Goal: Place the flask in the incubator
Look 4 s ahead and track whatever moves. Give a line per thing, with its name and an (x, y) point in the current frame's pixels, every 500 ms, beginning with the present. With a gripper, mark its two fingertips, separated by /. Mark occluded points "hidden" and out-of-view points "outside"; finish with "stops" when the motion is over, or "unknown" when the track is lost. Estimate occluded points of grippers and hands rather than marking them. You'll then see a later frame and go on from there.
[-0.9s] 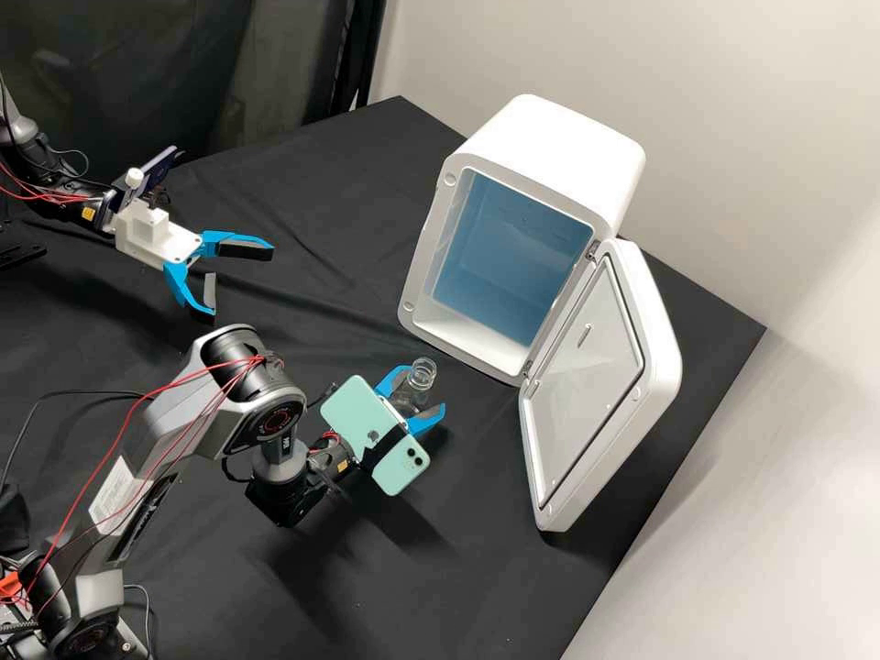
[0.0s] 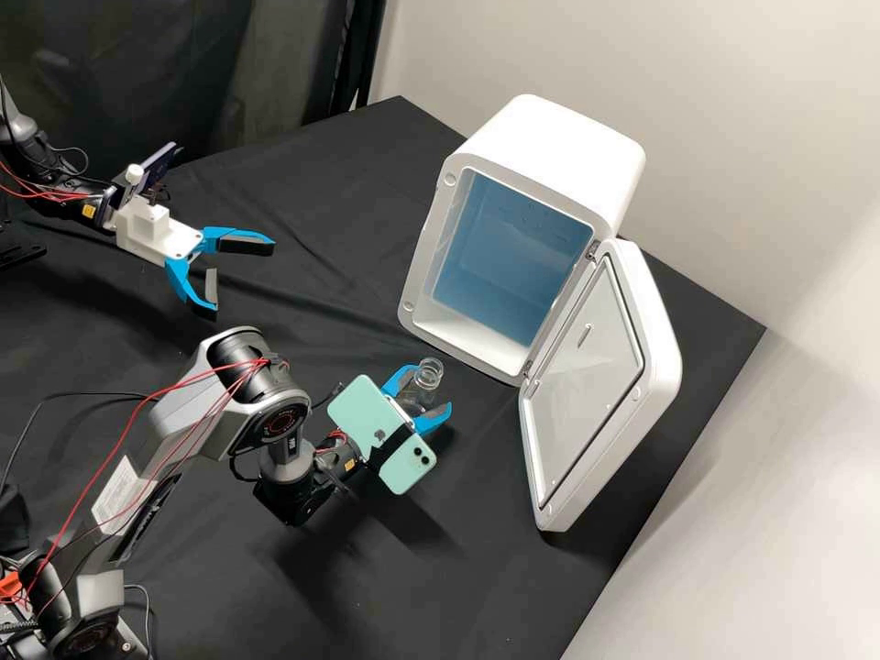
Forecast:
clear glass flask: (419, 388) (434, 388) (444, 382) (450, 361) (462, 354) (482, 366) (501, 362) (498, 350) (494, 338)
right gripper: (415, 367)/(450, 408) (431, 366)/(465, 408) (443, 360)/(477, 401) (447, 341)/(481, 380) (458, 336)/(493, 375) (478, 347)/(513, 388) (495, 344)/(530, 384) (493, 332)/(526, 372) (488, 320)/(521, 358)

